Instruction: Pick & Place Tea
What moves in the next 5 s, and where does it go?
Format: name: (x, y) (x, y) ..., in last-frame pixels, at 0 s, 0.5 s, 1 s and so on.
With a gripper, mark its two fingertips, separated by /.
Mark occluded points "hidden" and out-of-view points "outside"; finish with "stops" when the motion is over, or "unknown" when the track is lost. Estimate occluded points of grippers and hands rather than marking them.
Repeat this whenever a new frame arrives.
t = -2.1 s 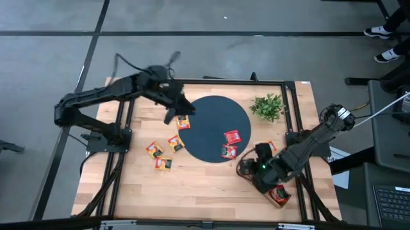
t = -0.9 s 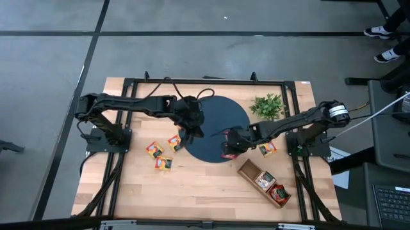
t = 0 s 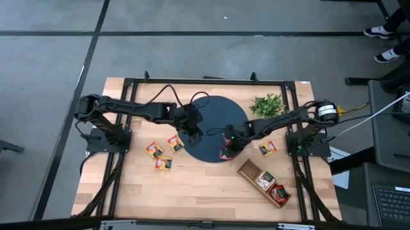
red tea packet with dark label: (227, 153) (209, 147) (210, 147) (210, 147) (211, 147) (212, 148) (212, 148) (213, 148) (207, 145) (199, 138) (190, 132)
red tea packet: (231, 138) (219, 134) stops
round dark blue mat: (213, 129) (206, 123) stops
yellow tea packet: (176, 143) (168, 139) stops
robot's left gripper: (202, 134)/(203, 135) (202, 142)/(202, 143) (207, 146)/(207, 147) (204, 148)/(204, 149) (205, 149)/(205, 150) (204, 150)/(204, 150) (206, 151)/(206, 151) (206, 150)/(206, 150) (205, 149)/(205, 149) (197, 134)/(197, 134) (179, 119)/(179, 119)
robot's right gripper: (227, 154)/(231, 153) (212, 147)/(214, 146) (219, 146)/(221, 144) (220, 144)/(222, 142) (219, 140)/(222, 137) (220, 143)/(222, 142) (219, 143)/(221, 142) (217, 145)/(219, 144) (218, 144)/(218, 144) (212, 142)/(212, 142) (196, 130)/(196, 130)

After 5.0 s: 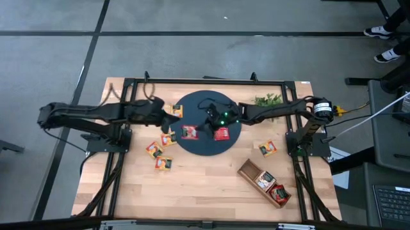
red tea packet with dark label: (190, 132) (181, 116) (181, 114) (179, 117) (178, 120) (182, 125) (188, 130) (190, 129) (192, 130) (215, 145) (224, 135)
robot's left gripper: (179, 119)/(179, 119) (175, 114)/(175, 115) (172, 112)/(174, 115) (175, 112)/(175, 114) (173, 119)/(173, 119) (177, 128)/(177, 128) (183, 129)/(183, 129) (185, 127)/(185, 127) (184, 125)/(184, 126) (182, 128)/(182, 130) (186, 122)/(185, 125)
robot's right gripper: (196, 130)/(196, 130) (189, 114)/(189, 114) (188, 113)/(188, 113) (187, 109)/(187, 109) (187, 113)/(188, 112) (188, 119)/(189, 117) (189, 122)/(189, 120) (189, 122)/(189, 121) (189, 125)/(189, 125) (211, 139)/(211, 139) (240, 153)/(240, 153)

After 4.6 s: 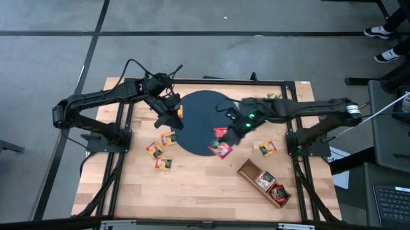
red tea packet with dark label: (220, 148) (225, 132) (227, 116) (214, 98) (210, 98) (206, 97) (203, 99) (200, 106) (196, 113) (197, 114) (197, 117)
robot's left gripper: (183, 127)/(182, 129) (189, 120)/(188, 122) (202, 99)/(202, 101) (202, 88)/(201, 90) (202, 91)/(202, 93) (201, 89)/(200, 92) (199, 93)/(199, 93) (196, 101)/(196, 101) (193, 109)/(193, 109) (194, 108)/(194, 108) (195, 112)/(195, 112)
robot's right gripper: (218, 142)/(218, 142) (238, 150)/(238, 150) (230, 111)/(230, 111) (219, 94)/(219, 94) (209, 94)/(209, 93) (208, 94)/(208, 94) (208, 91)/(208, 91) (206, 105)/(207, 101) (205, 113)/(207, 110) (205, 117)/(206, 113) (205, 113)/(205, 111)

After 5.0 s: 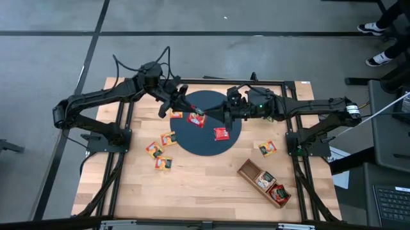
red tea packet with dark label: (197, 117) (197, 118) (197, 119) (197, 119) (197, 118) (198, 121) (212, 139) (246, 174) (268, 189) hidden hidden
robot's left gripper: (195, 112)/(195, 112) (196, 113)/(196, 113) (195, 114)/(195, 114) (196, 112)/(196, 112) (197, 109)/(197, 109) (197, 110)/(197, 110) (193, 116)/(191, 118) stops
robot's right gripper: (205, 113)/(205, 111) (206, 115)/(206, 115) (206, 117)/(206, 117) (206, 118)/(206, 116) (205, 118)/(206, 115) (206, 116)/(206, 116) (212, 130)/(212, 130) (251, 171)/(251, 171) (271, 186)/(271, 186) (280, 189)/(280, 189) (284, 189)/(284, 189)

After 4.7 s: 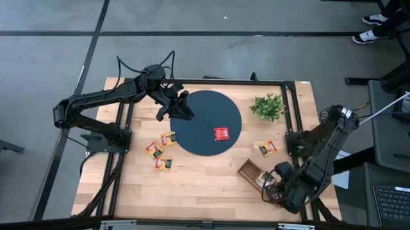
robot's left gripper: (194, 117)/(191, 119) (194, 117)/(191, 119) (194, 117)/(191, 119) (194, 117)/(191, 119) (193, 124)/(190, 127) (196, 136)/(194, 139) (199, 143)/(198, 147) (199, 144)/(199, 148) (199, 143)/(199, 148) (198, 146)/(197, 151) (198, 146)/(197, 151)
robot's right gripper: (282, 192)/(283, 192) (285, 186)/(285, 186) (282, 185)/(284, 184) (281, 187)/(283, 186) (269, 194)/(270, 194) (279, 211)/(281, 210) (283, 227)/(289, 223) outside outside (269, 222)/(276, 218) (271, 213)/(278, 209)

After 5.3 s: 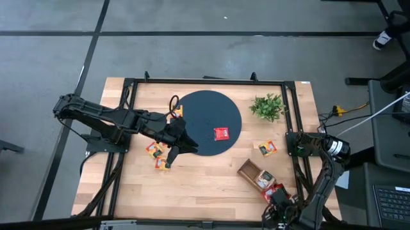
red tea packet with dark label: (272, 196) (265, 195) (258, 208) (257, 211) (255, 211) (253, 210) (224, 182) hidden (215, 172) stops
robot's left gripper: (198, 146)/(197, 151) (198, 146)/(197, 151) (198, 146)/(197, 151) (196, 153)/(195, 157) (197, 161)/(196, 164) (195, 161)/(195, 161) (194, 161)/(194, 161) (192, 161)/(192, 161) (194, 167)/(194, 167) (204, 171)/(204, 171) (209, 169)/(209, 170)
robot's right gripper: (271, 209)/(278, 205) (271, 200)/(277, 197) (269, 199)/(276, 196) (261, 222)/(267, 219) (261, 218)/(262, 217) (255, 212)/(256, 212) (226, 185)/(226, 185) (204, 178)/(204, 178) (215, 186)/(216, 184) (227, 185)/(228, 184) (222, 184)/(228, 183)

